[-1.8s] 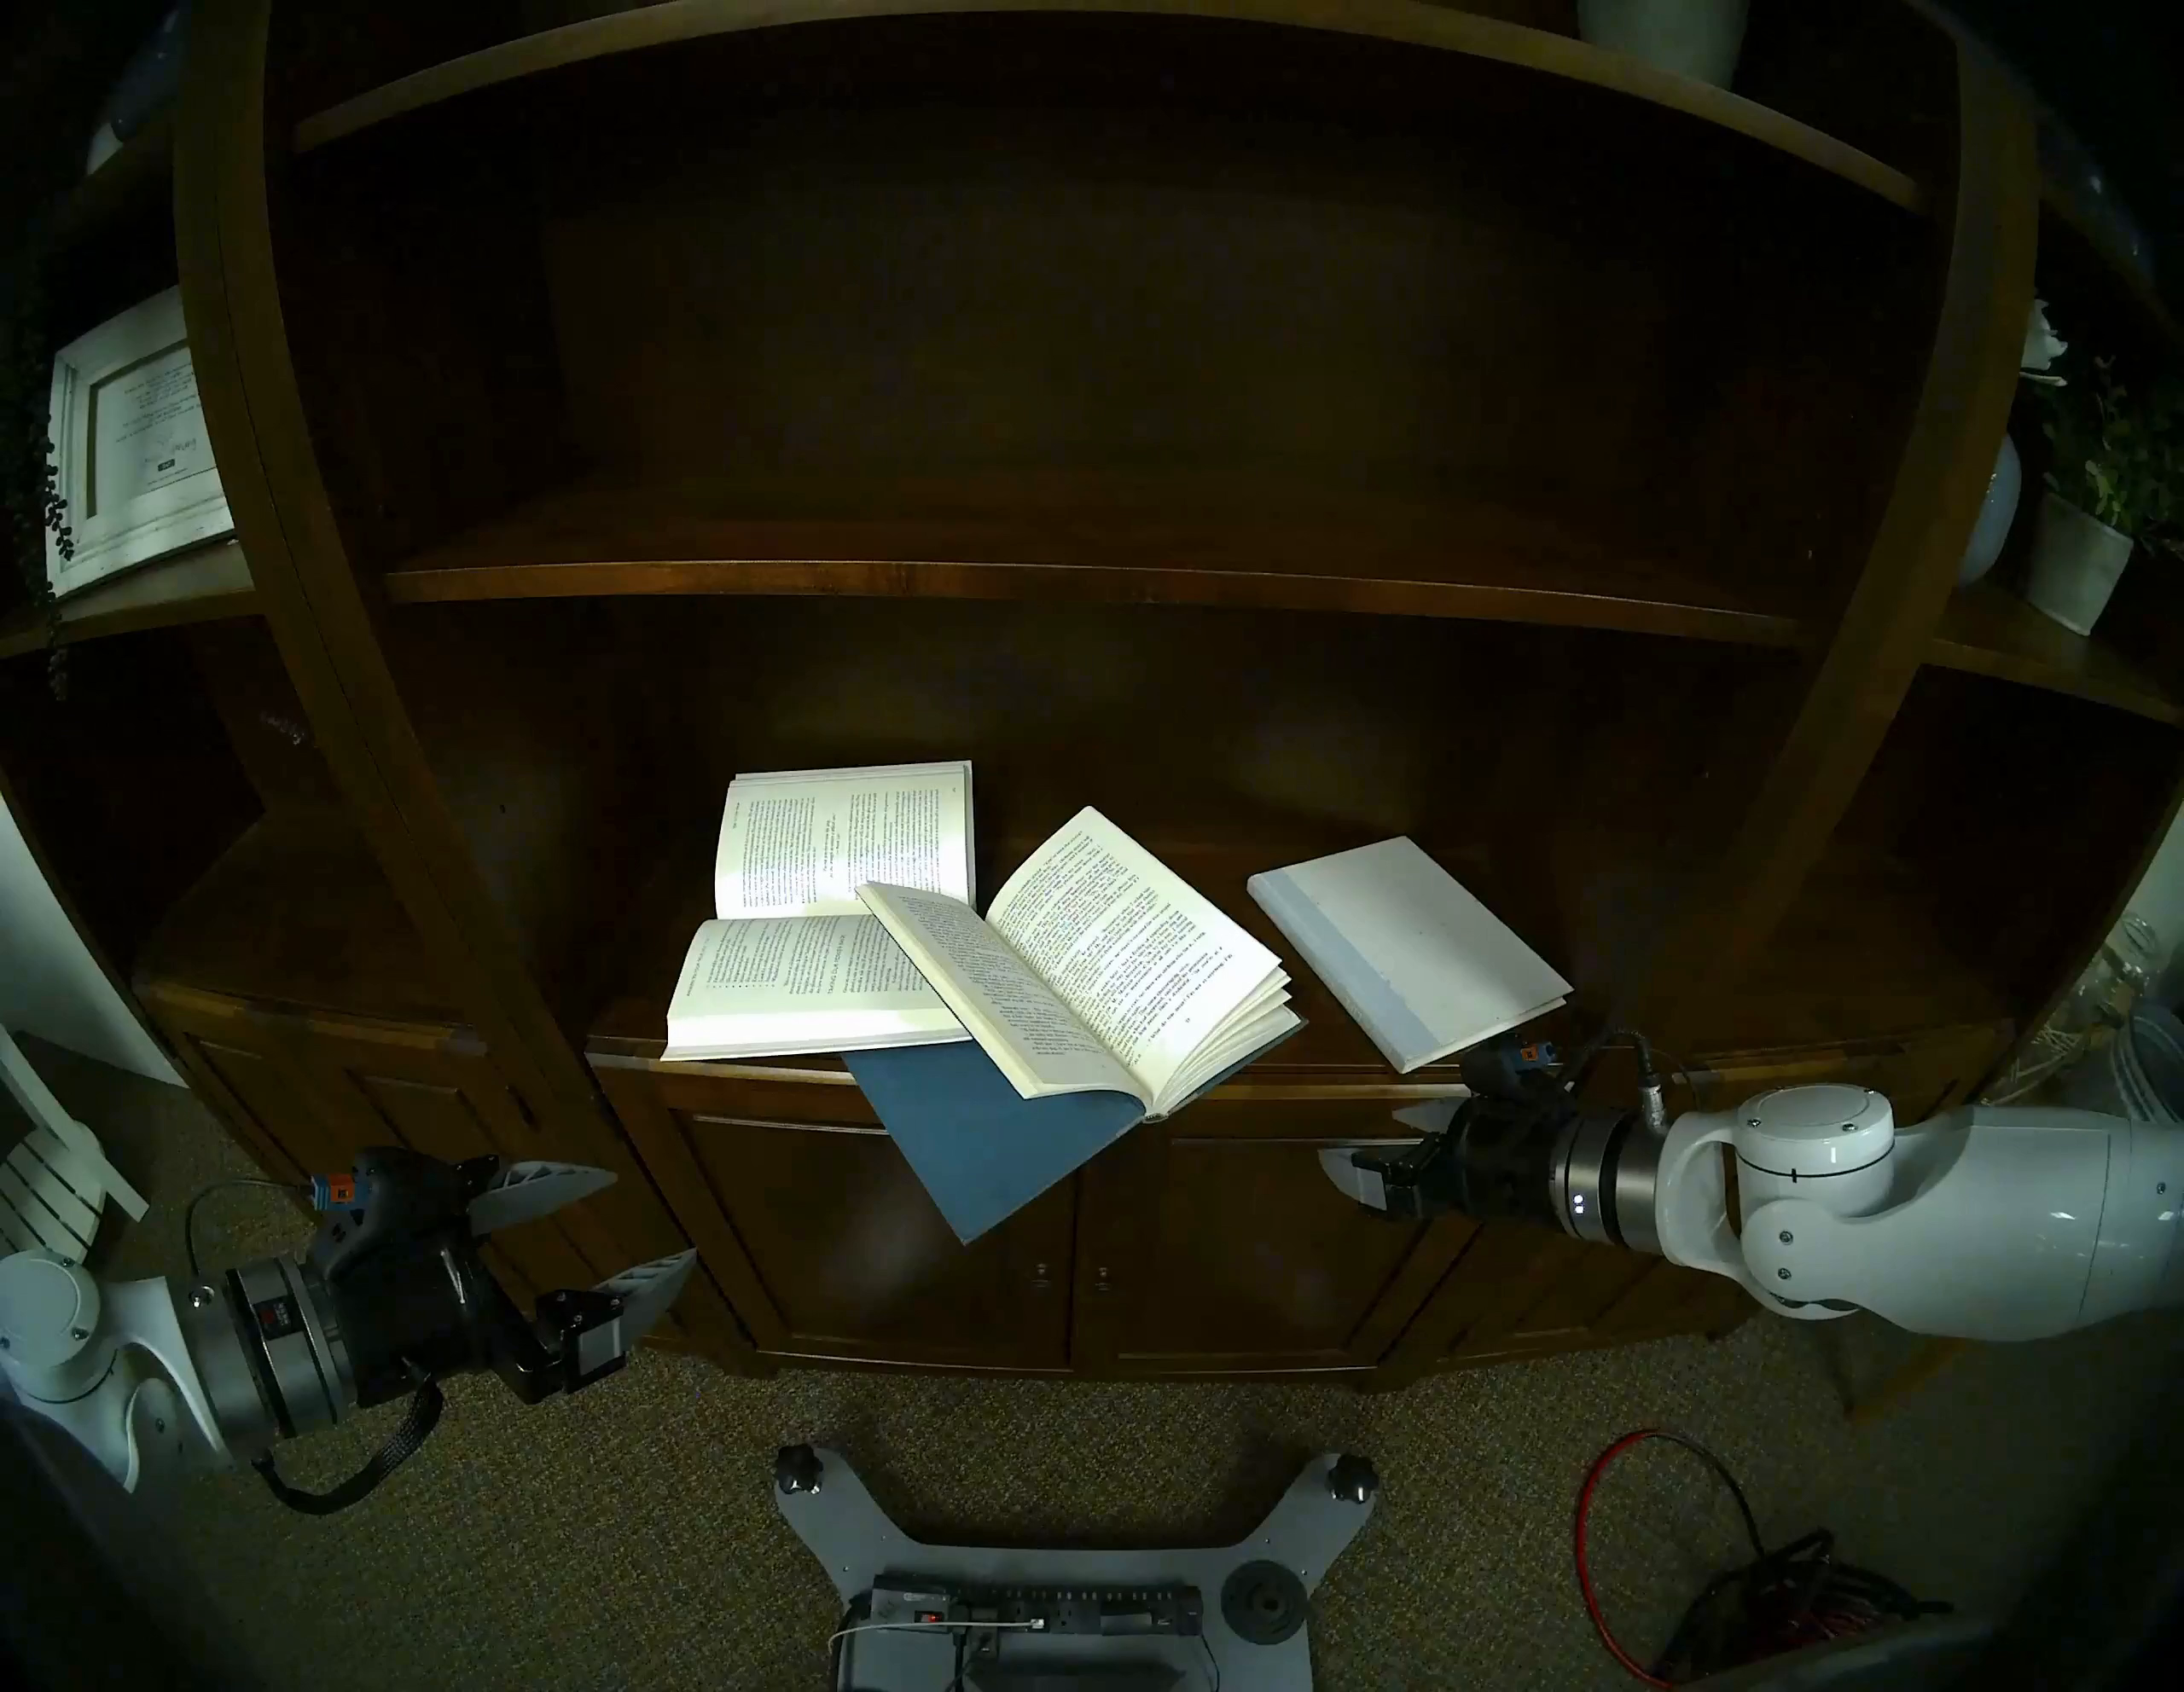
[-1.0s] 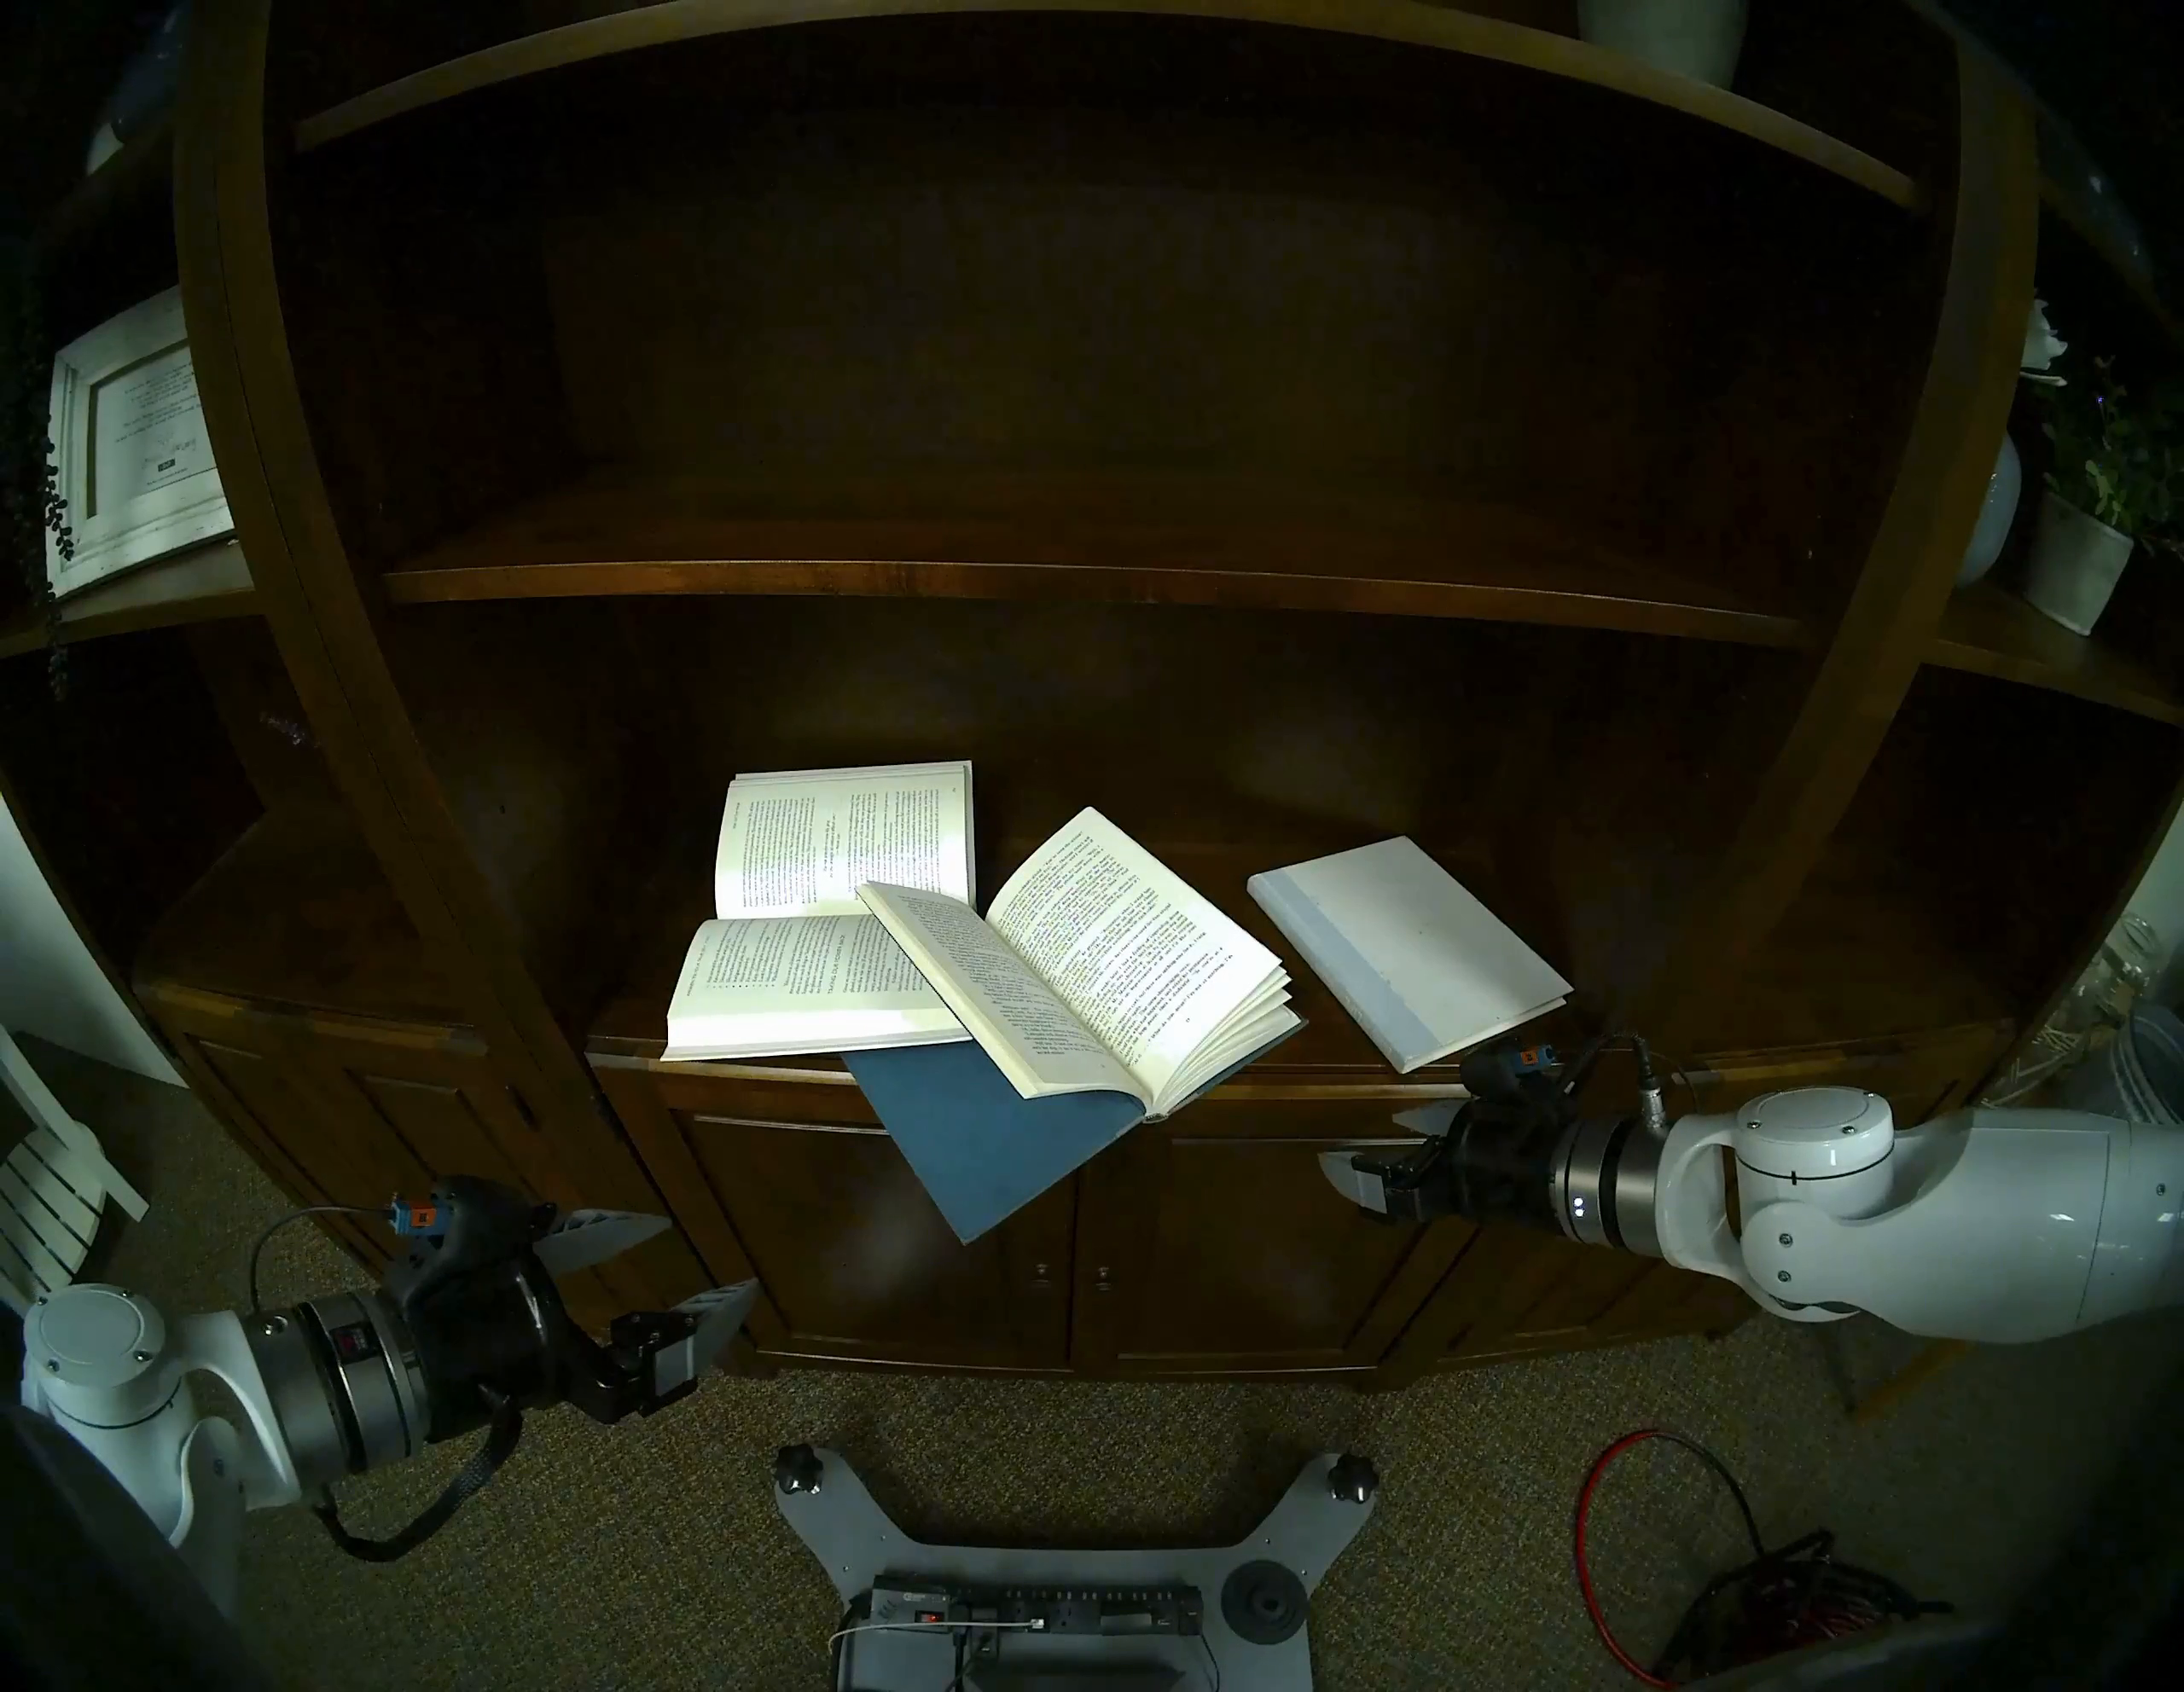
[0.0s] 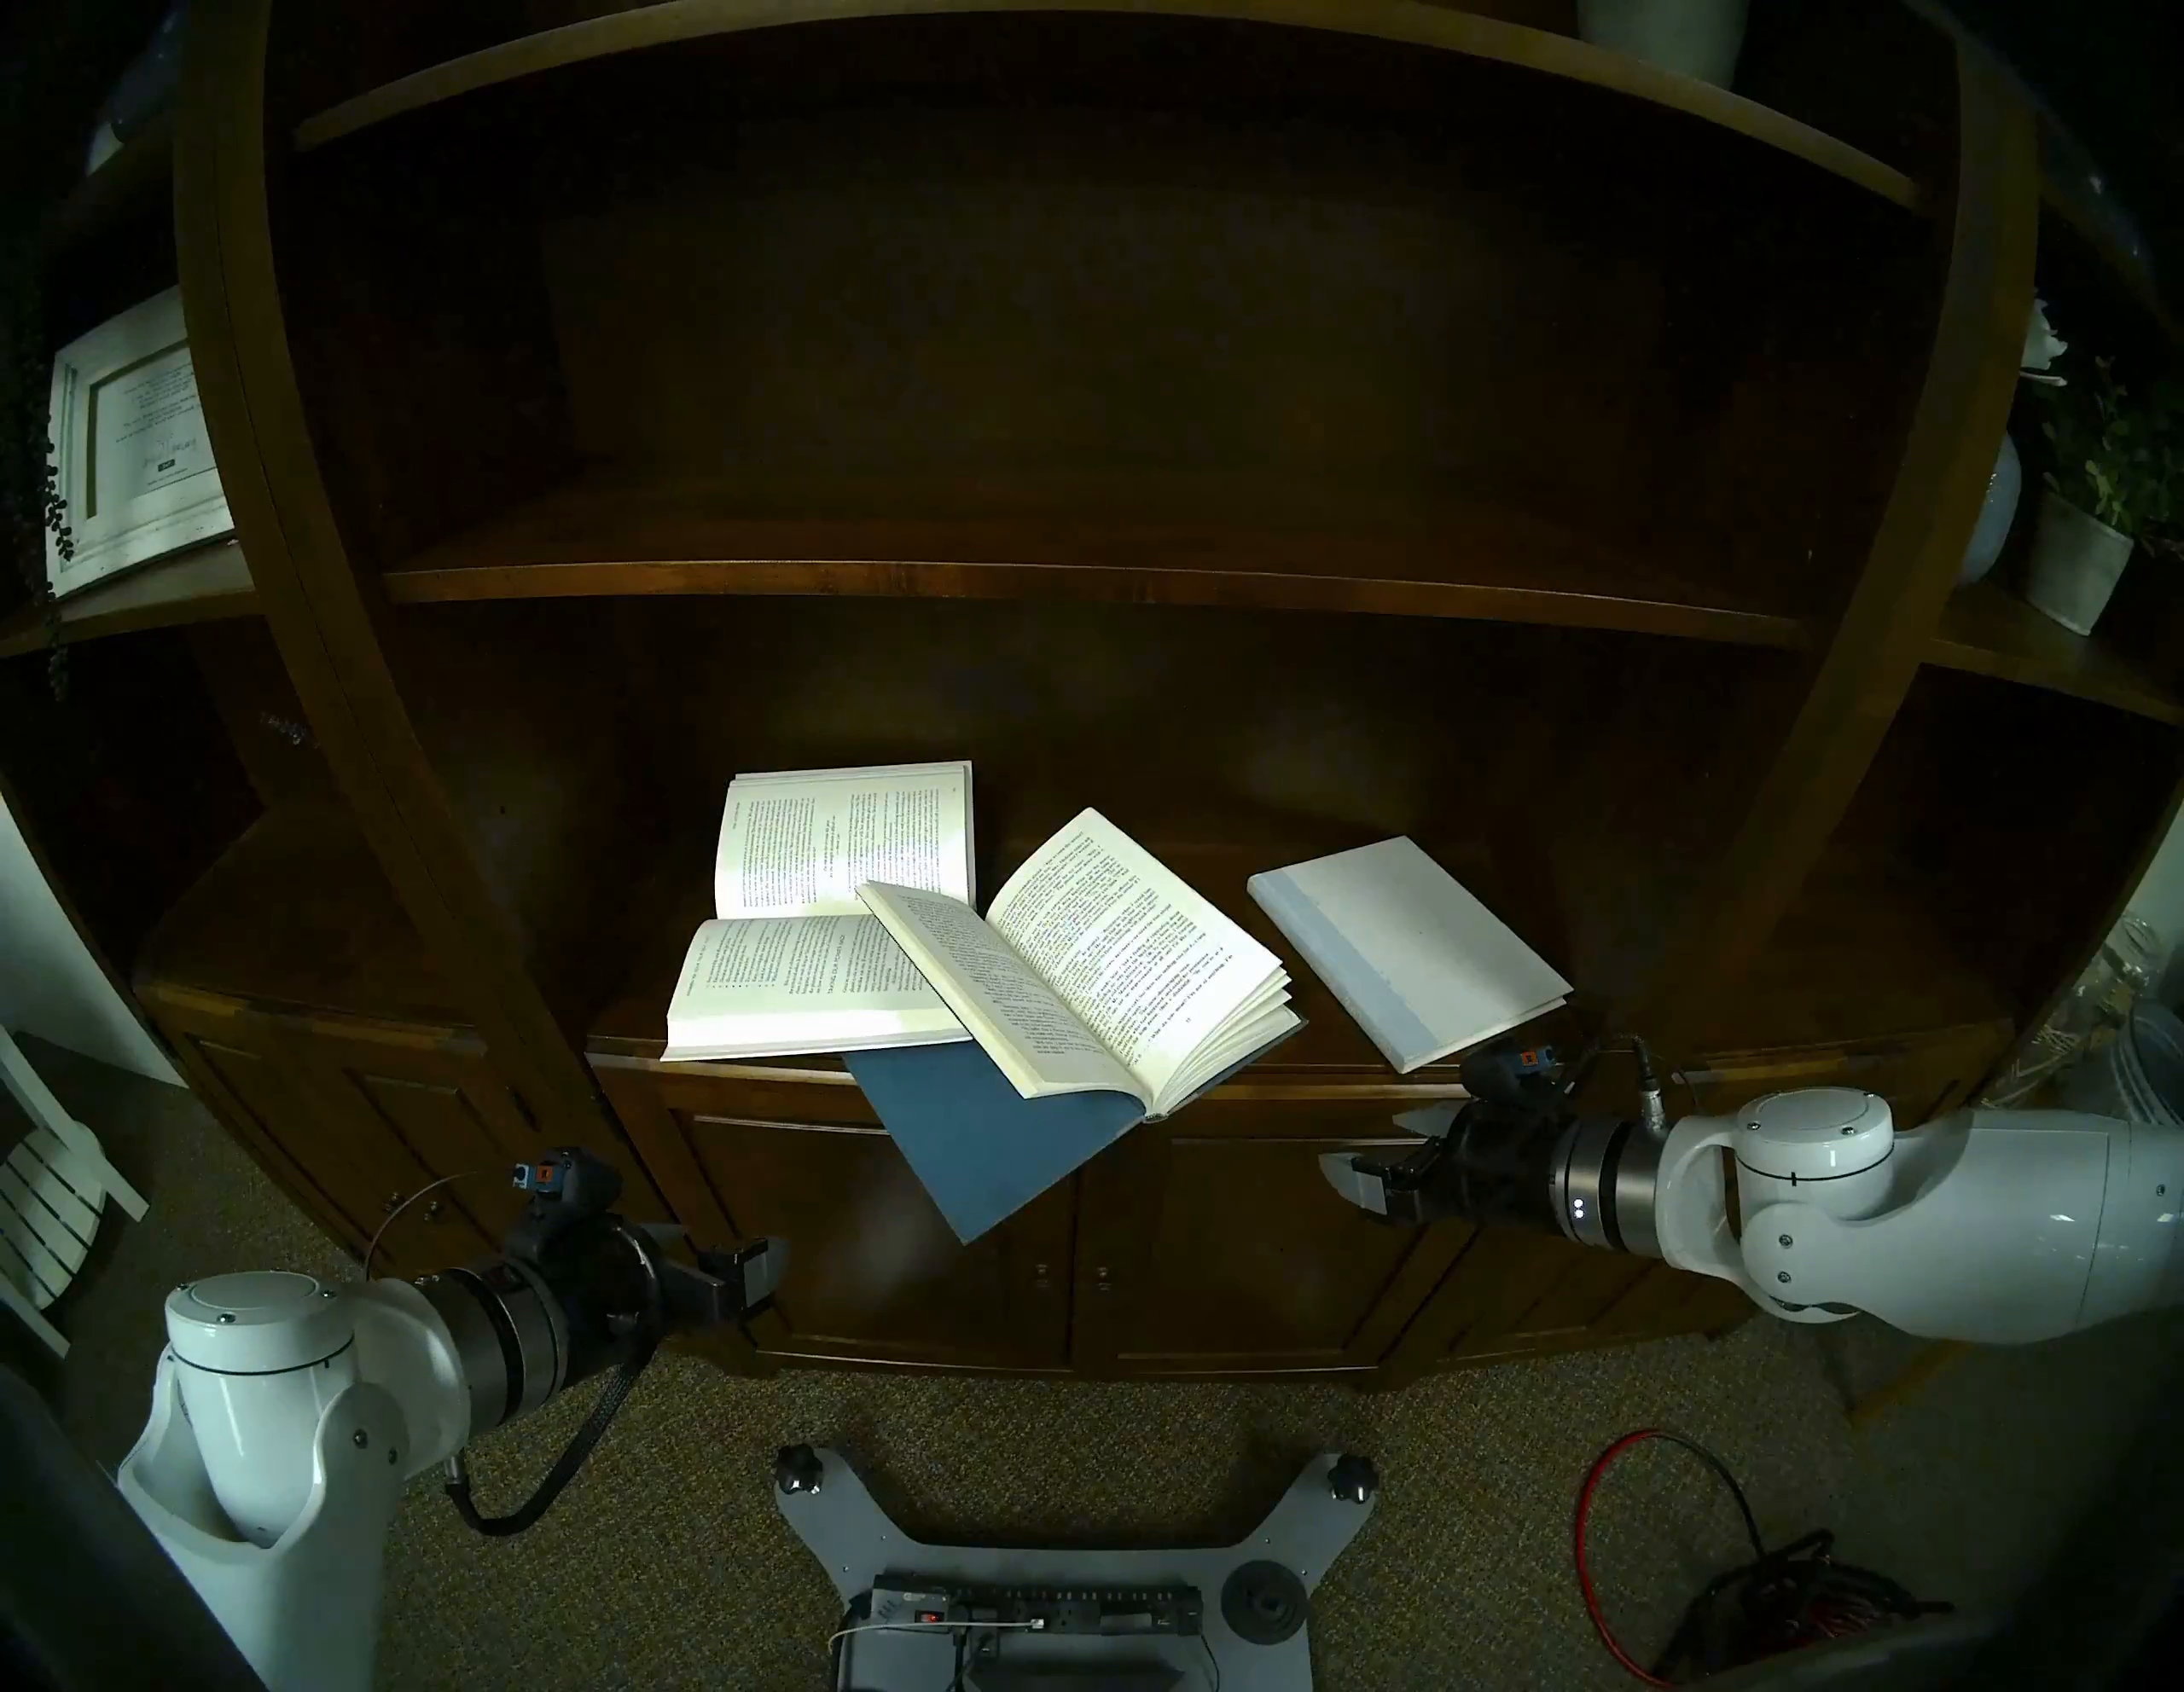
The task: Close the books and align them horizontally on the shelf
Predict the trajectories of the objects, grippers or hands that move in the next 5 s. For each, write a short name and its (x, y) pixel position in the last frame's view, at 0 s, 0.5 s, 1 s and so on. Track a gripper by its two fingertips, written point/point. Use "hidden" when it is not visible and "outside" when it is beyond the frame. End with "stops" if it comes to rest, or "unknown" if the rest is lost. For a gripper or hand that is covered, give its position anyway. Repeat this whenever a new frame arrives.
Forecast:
white book with cover illustration: (833, 911) (833, 911) (833, 911) (834, 907) (835, 902) (842, 888) (850, 872) stops
blue hardcover book: (1071, 1017) (1071, 1017) (1071, 1017) (1071, 1017) (1071, 1017) (1071, 1017) (1080, 1002) (1112, 982) (1130, 976) stops
robot's left gripper: (641, 1241)/(743, 1252) (656, 1186)/(754, 1190) (691, 1140)/(785, 1142) (722, 1088)/(815, 1089) (728, 1077)/(818, 1074) (738, 1010)/(828, 1008) (721, 956)/(810, 955) (718, 906)/(807, 907) (720, 832)/(810, 832) (731, 794)/(818, 805) (740, 911)/(822, 940)

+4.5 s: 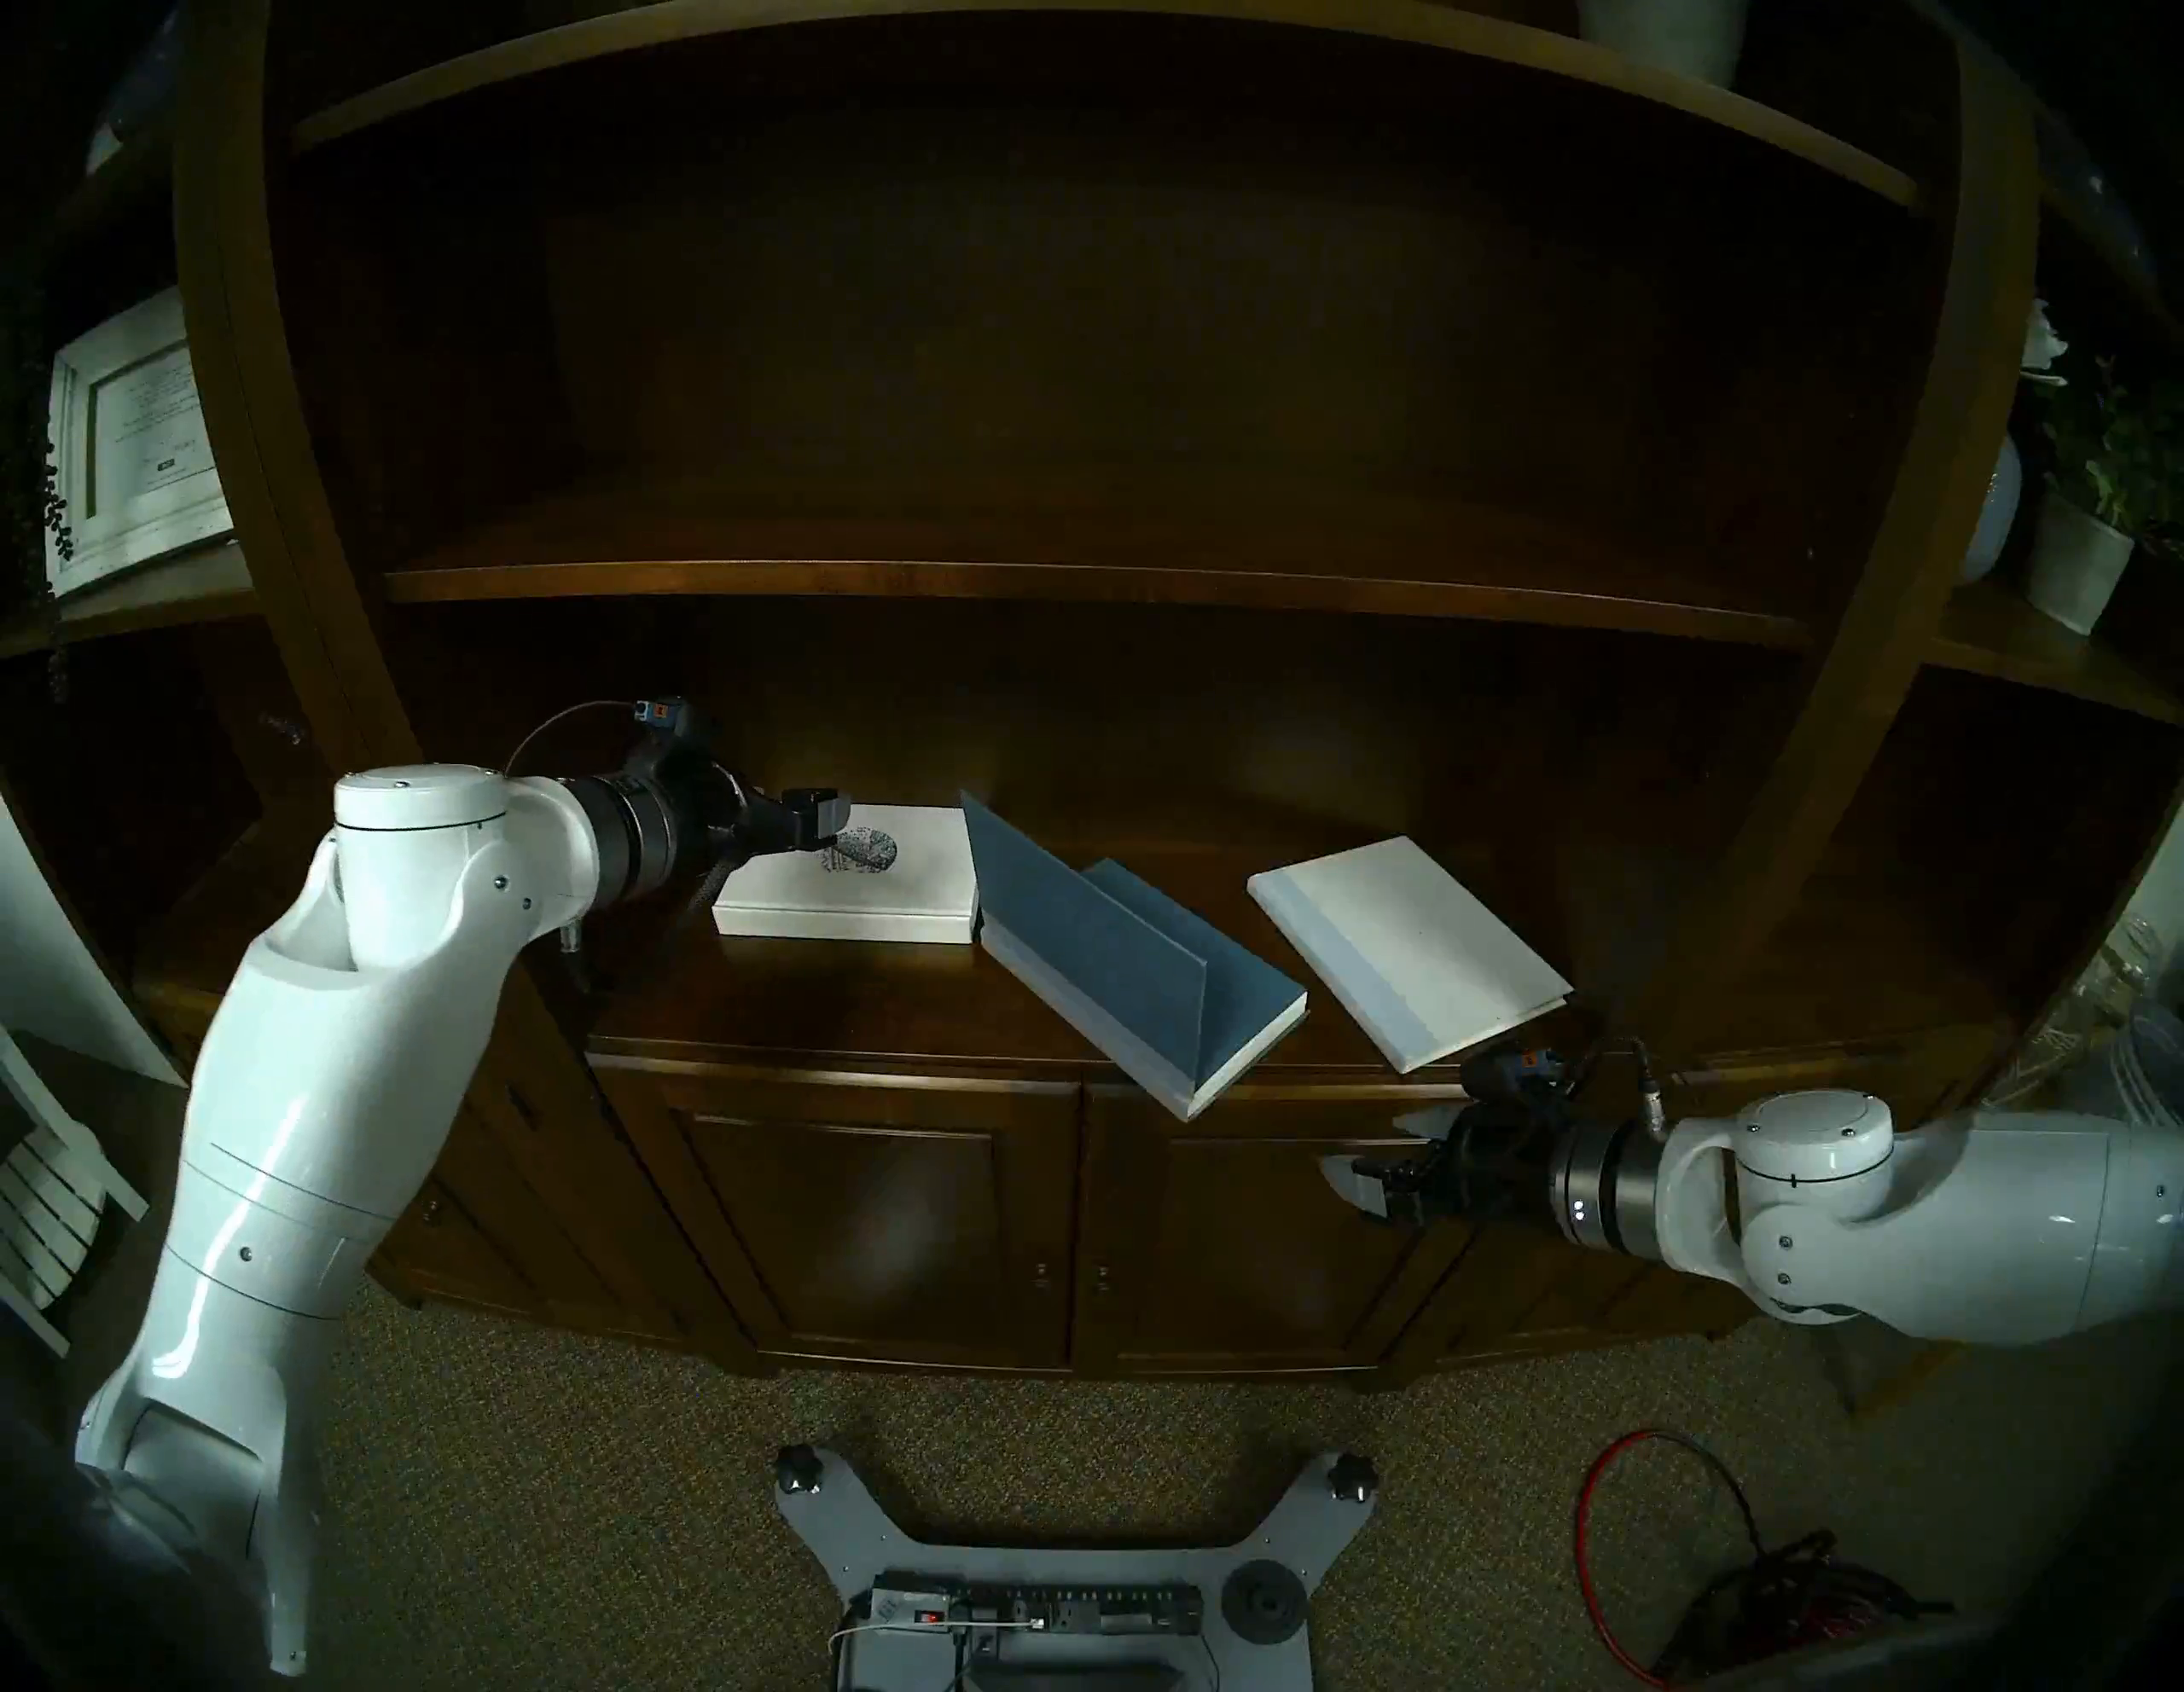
blue hardcover book: (1136, 969) (1140, 972) (1143, 976) (1147, 979) (1147, 979) (1147, 979) (1147, 979) (1147, 979) (1152, 972) (1161, 953) (1166, 934)
robot's left gripper: (731, 794)/(818, 805) (740, 911)/(822, 940) (795, 955)/(875, 1004) (900, 1057)/(974, 1134) (967, 1105)/(1035, 1190) (997, 1079)/(1066, 1149) (1046, 1064)/(1116, 1132) (1059, 1054)/(1127, 1118) (1075, 1040)/(1145, 1103) (1084, 1027)/(1156, 1085) (1084, 993)/(1158, 1040)

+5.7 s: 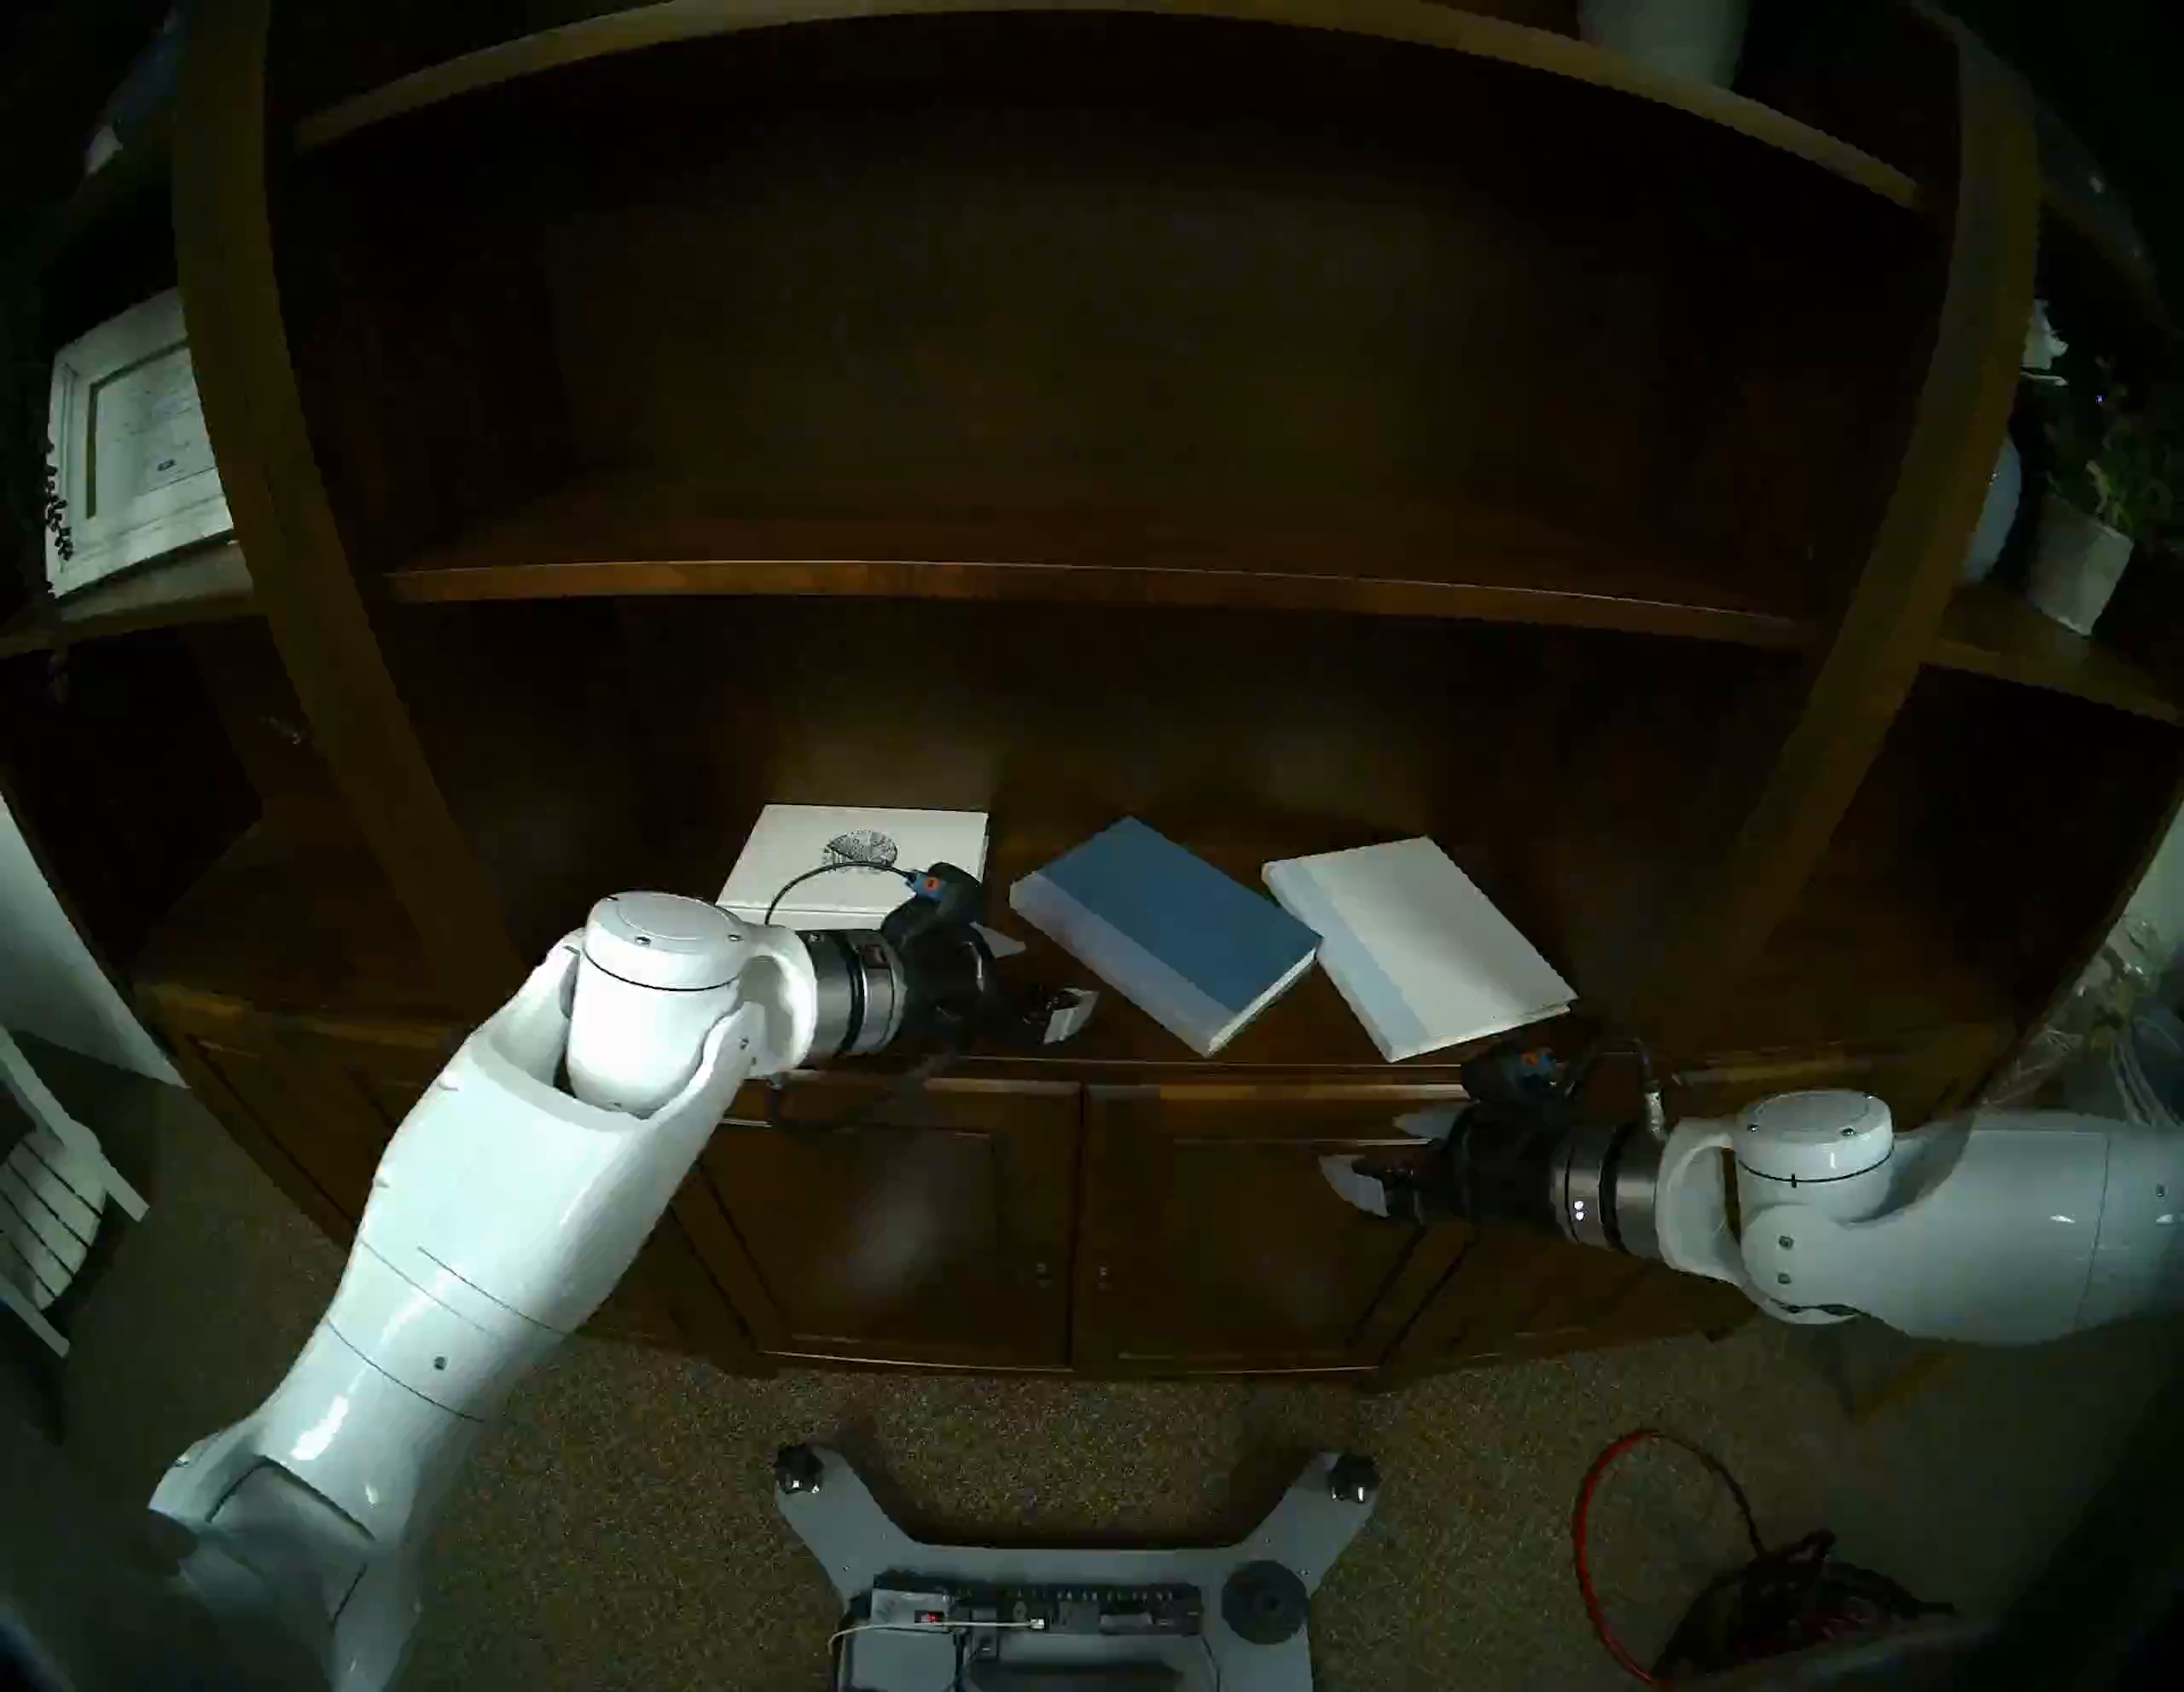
white book with cover illustration: (853, 873) (853, 873) (853, 873) (853, 873) (853, 873) (842, 875) (807, 875) (774, 872) stops
robot's left gripper: (986, 946)/(1056, 995) (926, 920)/(1001, 961) (933, 894)/(1013, 921) (930, 879)/(1012, 899) (904, 856)/(984, 872) (879, 850)/(956, 868) (832, 856)/(908, 876) (795, 845)/(870, 863) (844, 860)/(914, 881) (837, 825)/(903, 853) (795, 862)/(854, 903)

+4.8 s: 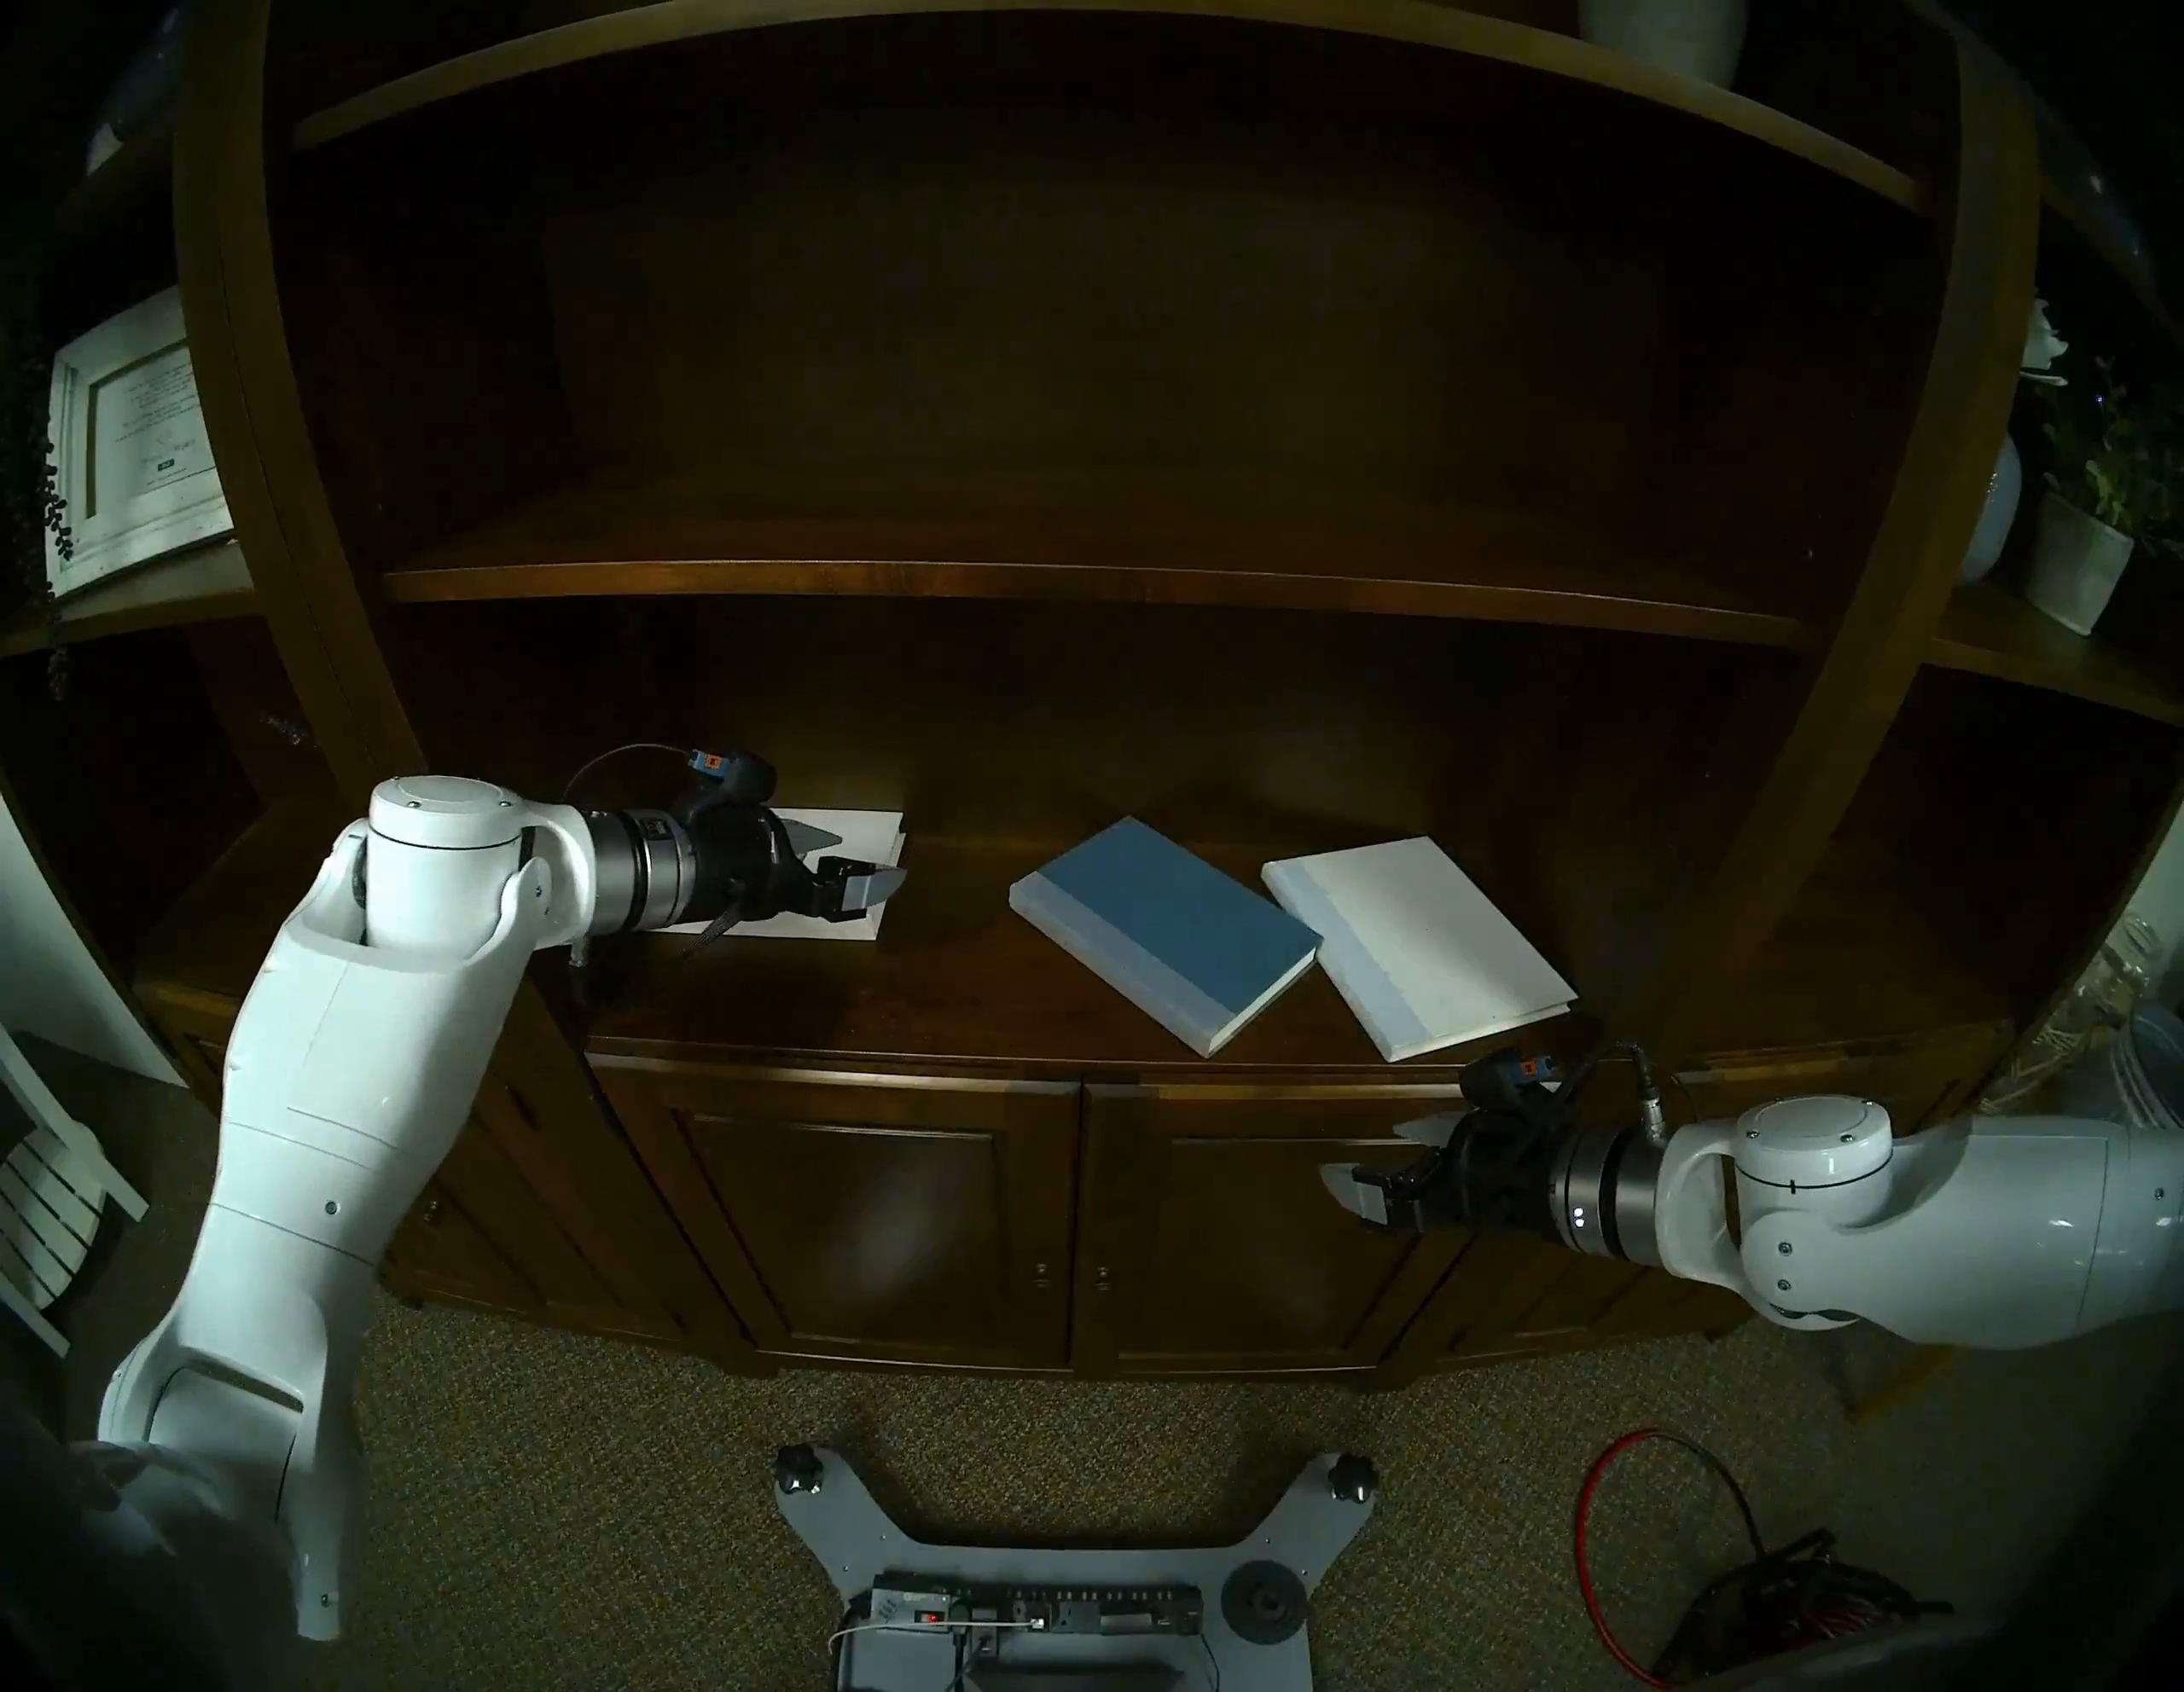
blue hardcover book: (1164, 931) (1164, 931) (1164, 931) (1164, 931) (1164, 931) (1164, 931) (1164, 931) (1145, 932) (1098, 933) (1050, 934) (1034, 942)
robot's left gripper: (802, 838)/(865, 872) (841, 900)/(888, 955) (999, 928)/(1052, 1003) (1059, 937)/(1128, 999) (1071, 882)/(1148, 929) (1086, 884)/(1159, 928) (1069, 893)/(1133, 941) (1066, 897)/(1119, 957) (1023, 902)/(1074, 957) (937, 904)/(987, 951) (914, 921)/(959, 960)

